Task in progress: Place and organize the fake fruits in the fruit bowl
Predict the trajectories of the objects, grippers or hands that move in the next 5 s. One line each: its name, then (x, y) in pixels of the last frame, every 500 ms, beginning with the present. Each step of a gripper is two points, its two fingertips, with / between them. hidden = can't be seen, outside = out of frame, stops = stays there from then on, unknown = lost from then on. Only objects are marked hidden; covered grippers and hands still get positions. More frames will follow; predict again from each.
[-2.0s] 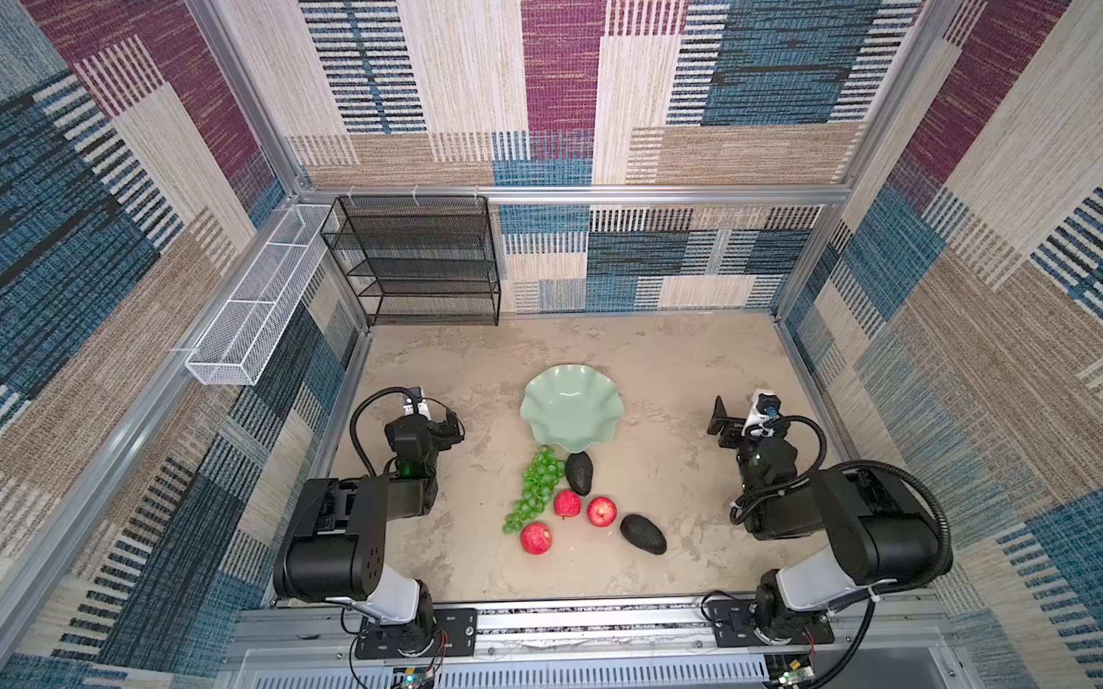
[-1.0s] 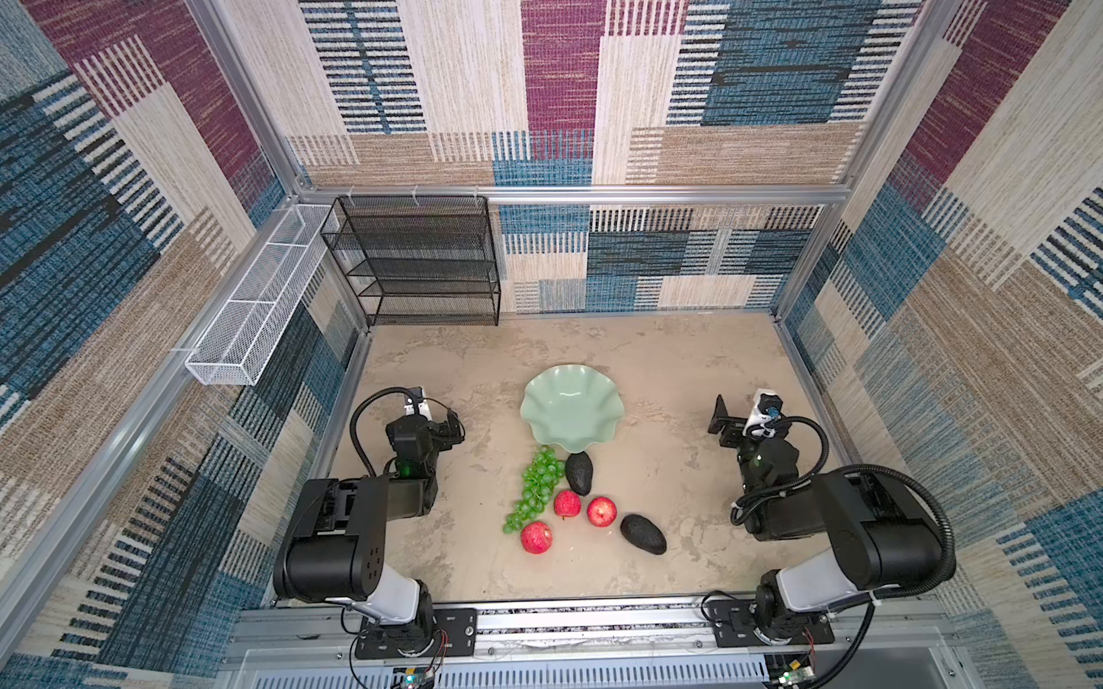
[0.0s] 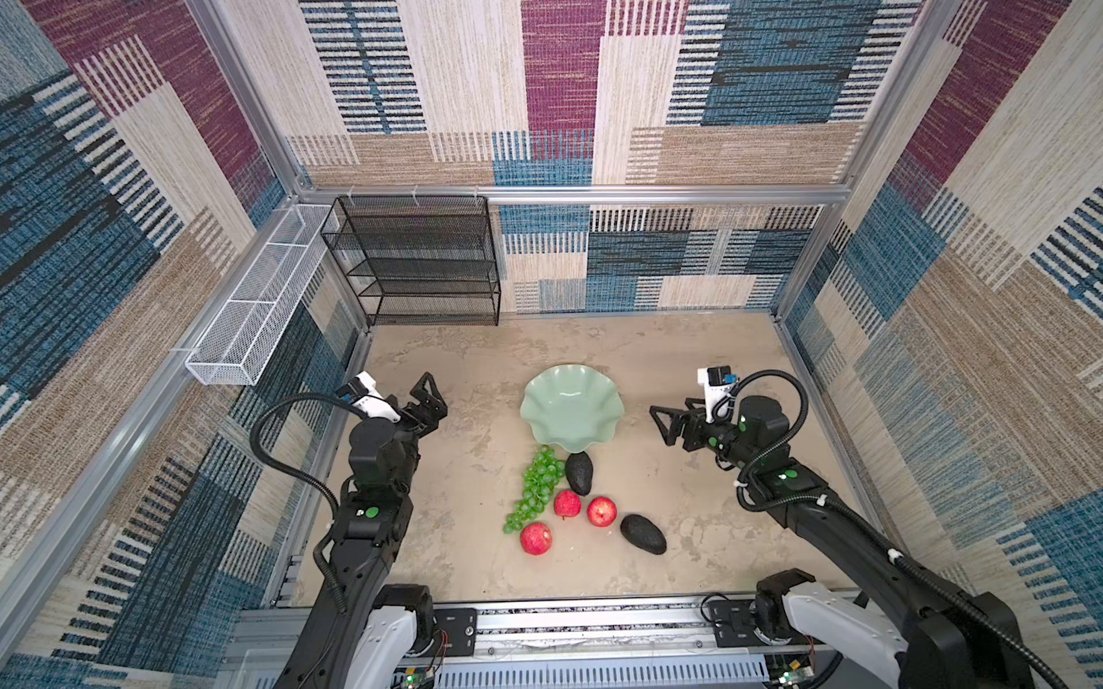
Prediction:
dark avocado: (643, 534) (643, 534) (637, 511) (622, 453) (573, 411) (567, 412) (562, 413) (562, 413) (562, 413) (562, 413) hidden
red apple: (536, 537) (536, 537) (536, 537) (536, 537) (536, 537) (536, 537) (536, 537) hidden hidden (564, 487) (599, 407)
robot's left gripper: (395, 397)/(430, 376) (424, 420)/(457, 400) (425, 422)/(459, 402) (426, 429)/(459, 409) (430, 453)/(463, 433) (436, 469)/(469, 451) (496, 506)/(530, 501) (521, 533)/(555, 536) (522, 539)/(550, 541) (544, 496)/(568, 499) (584, 398)/(606, 400)
robot's right gripper: (652, 409)/(686, 402) (620, 507)/(655, 494) (627, 529)/(651, 521) (609, 446)/(633, 441) (549, 403)/(569, 394) (549, 403)/(576, 391) (588, 380)/(628, 369) (611, 400)/(652, 392) (616, 398)/(658, 391) (630, 398)/(672, 392) (642, 422)/(684, 419)

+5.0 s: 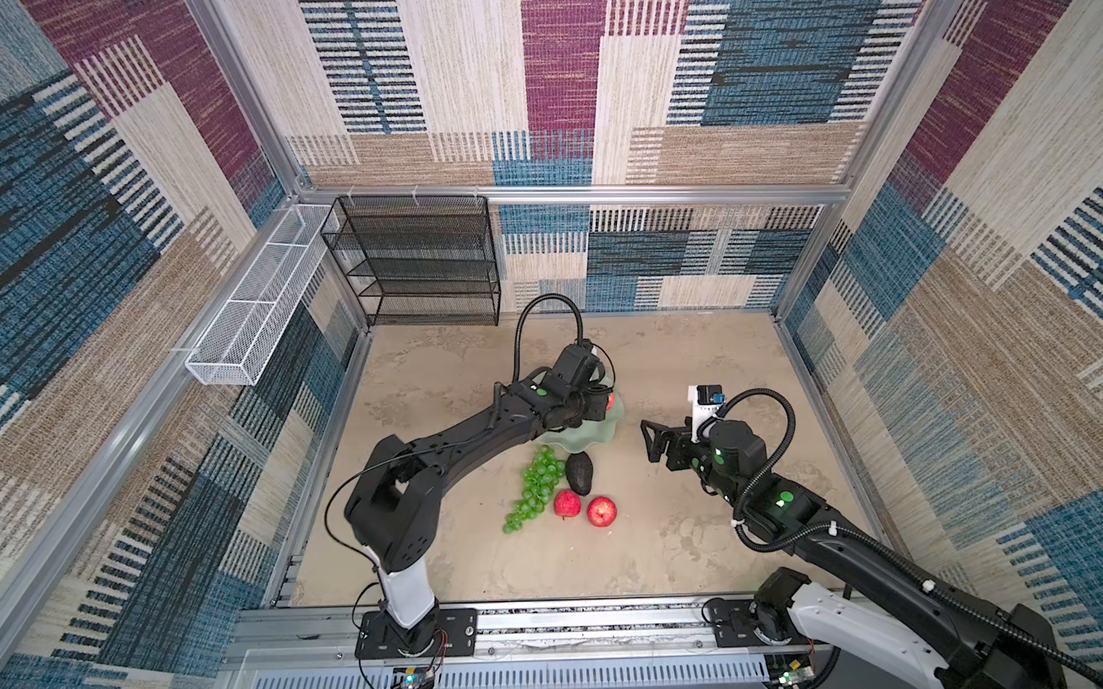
red apple: (601, 512) (601, 512) (601, 512) (604, 512) (610, 480) (581, 420) (564, 423) stops
robot's left gripper: (586, 398)/(608, 400) (589, 405)/(609, 407) (583, 400)/(611, 402) (514, 380)/(549, 378) (443, 436)/(478, 422) (444, 447)/(478, 433) (447, 469)/(479, 456) (503, 486)/(534, 481) (554, 497)/(586, 500) (554, 506)/(584, 506) (565, 490)/(589, 490)
robot's right gripper: (642, 423)/(684, 420) (638, 448)/(676, 445) (617, 478)/(653, 470) (590, 510)/(620, 500) (603, 496)/(623, 490) (568, 420)/(589, 413) (547, 425)/(569, 415) (564, 398)/(599, 385) (618, 418)/(658, 410) (628, 417)/(669, 411) (632, 416)/(673, 411)

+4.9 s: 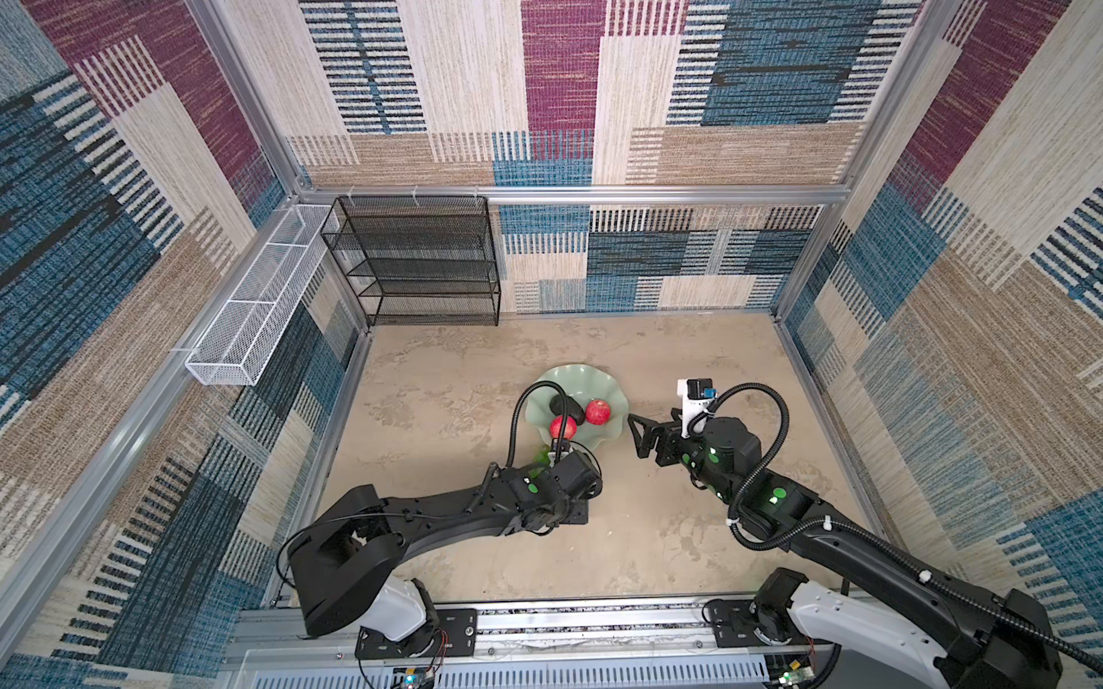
dark avocado: (579, 472) (579, 472) (579, 472) (579, 472) (579, 472) (584, 469) (607, 454) (615, 441) (602, 432) (589, 424) (586, 422)
robot's left gripper: (562, 503)/(585, 503) (569, 409)/(592, 410) (579, 385)/(600, 385) (574, 389)/(600, 389) (530, 365)/(562, 360) (438, 436)/(474, 423) (430, 456)/(465, 439) (440, 448)/(475, 433) (452, 460)/(487, 447) (484, 479)/(516, 473) (516, 490)/(549, 491)
robot's right gripper: (630, 417)/(671, 411) (636, 423)/(676, 419) (636, 439)/(675, 437) (624, 449)/(660, 446) (585, 479)/(619, 469) (569, 480)/(594, 472) (599, 491)/(617, 486) (604, 428)/(624, 423) (582, 425)/(600, 419) (576, 421)/(604, 412) (596, 398)/(636, 386)

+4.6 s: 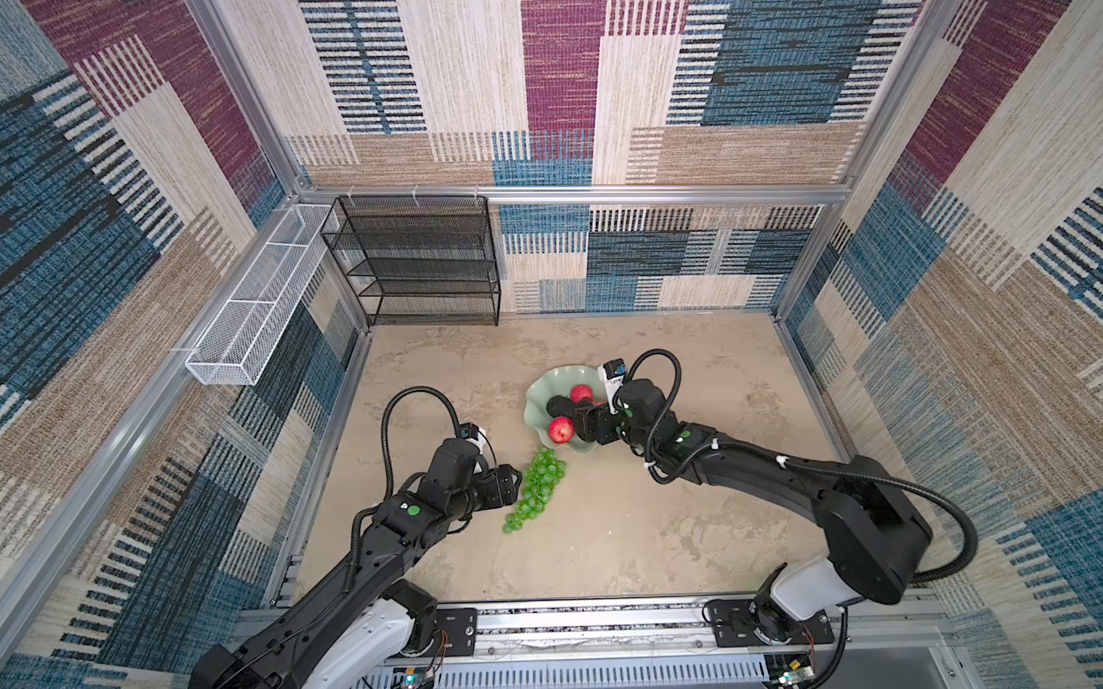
bunch of green grapes: (536, 487) (535, 489) (533, 490) (535, 474) (542, 431) (559, 400) (573, 402) (578, 399) (582, 397) stops
robot's left gripper: (489, 482)/(521, 477) (521, 490)/(554, 493) (527, 483)/(551, 485) (510, 485)/(528, 486) (520, 425)/(540, 428) (544, 377)/(563, 381) (558, 383)/(580, 387) (563, 384)/(595, 391) (573, 395)/(602, 403) stops
robot's right gripper: (576, 412)/(609, 402) (599, 400)/(639, 389) (608, 402)/(649, 392) (610, 405)/(651, 395) (615, 409)/(656, 399) (626, 409)/(668, 401) (635, 410)/(678, 403) (633, 412)/(676, 405) (620, 415)/(662, 407) (601, 413)/(640, 404) (594, 411)/(631, 402)

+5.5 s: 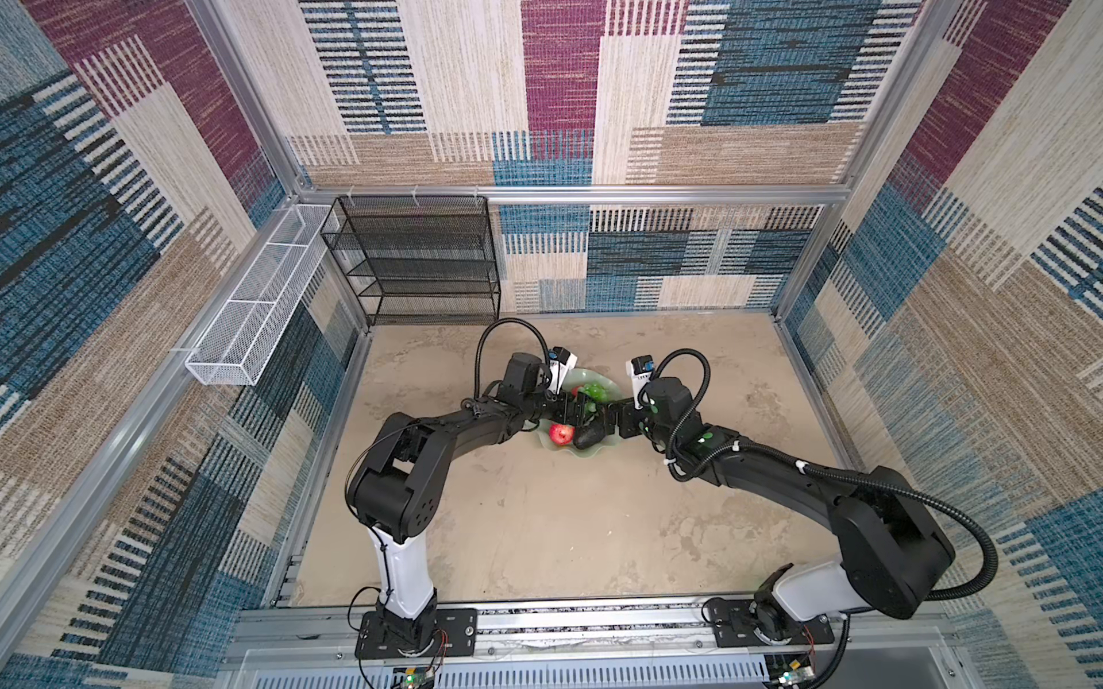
bunch of green grapes: (588, 398) (588, 397) (589, 395) (587, 393) (583, 392) (580, 396) (577, 400) (576, 401) (576, 401) (566, 408) (565, 410)
robot's left gripper: (576, 399)/(602, 407) (569, 397)/(596, 404) (573, 397)/(601, 404) (567, 383)/(597, 392) (563, 356)/(582, 359) (566, 373)/(583, 376) (565, 379)/(583, 381) (564, 380)/(582, 383) (565, 381)/(583, 383) (562, 381)/(581, 382) (548, 370)/(572, 376)
robot's right gripper: (597, 404)/(635, 396) (589, 401)/(625, 393) (582, 405)/(617, 398) (591, 394)/(628, 387) (627, 398)/(665, 391) (615, 394)/(651, 386) (587, 388)/(621, 378) (580, 386)/(615, 377) (580, 382)/(614, 373) (564, 387)/(597, 376) (588, 381)/(623, 371)

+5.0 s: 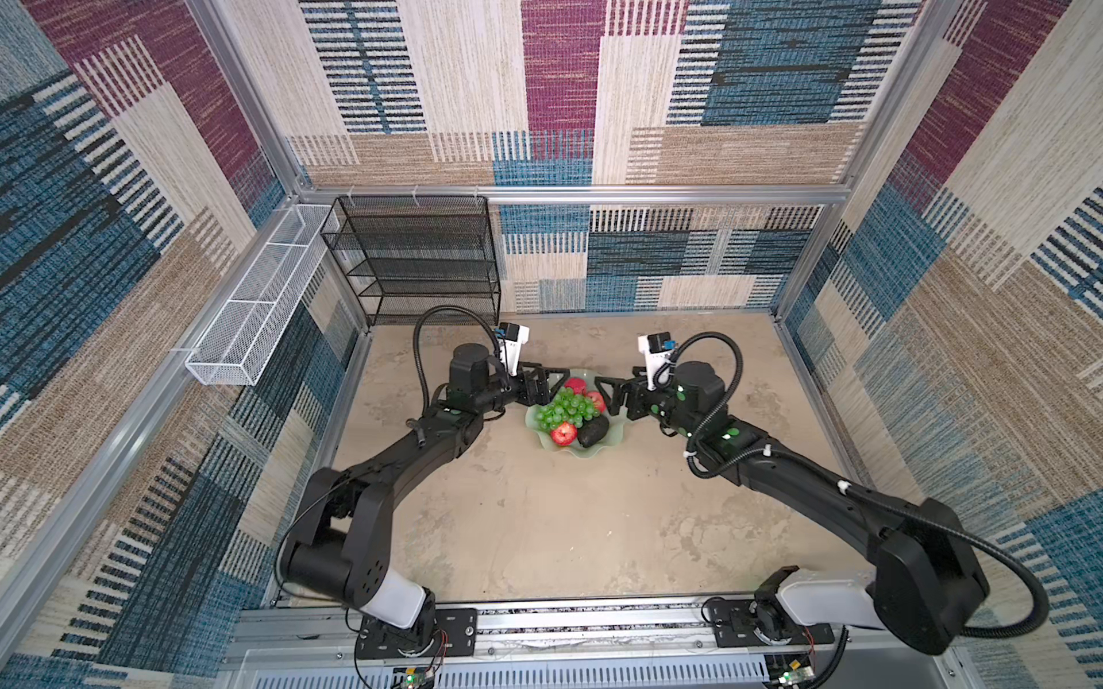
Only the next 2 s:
robot's left gripper: (541, 367)/(568, 373) (392, 442)/(438, 430) (404, 426)/(447, 418) (406, 417)/(449, 412) (405, 415)/(448, 408)
robot's right gripper: (596, 380)/(632, 370) (705, 398)/(751, 403) (711, 409)/(757, 411) (712, 402)/(758, 404) (716, 401)/(762, 405)

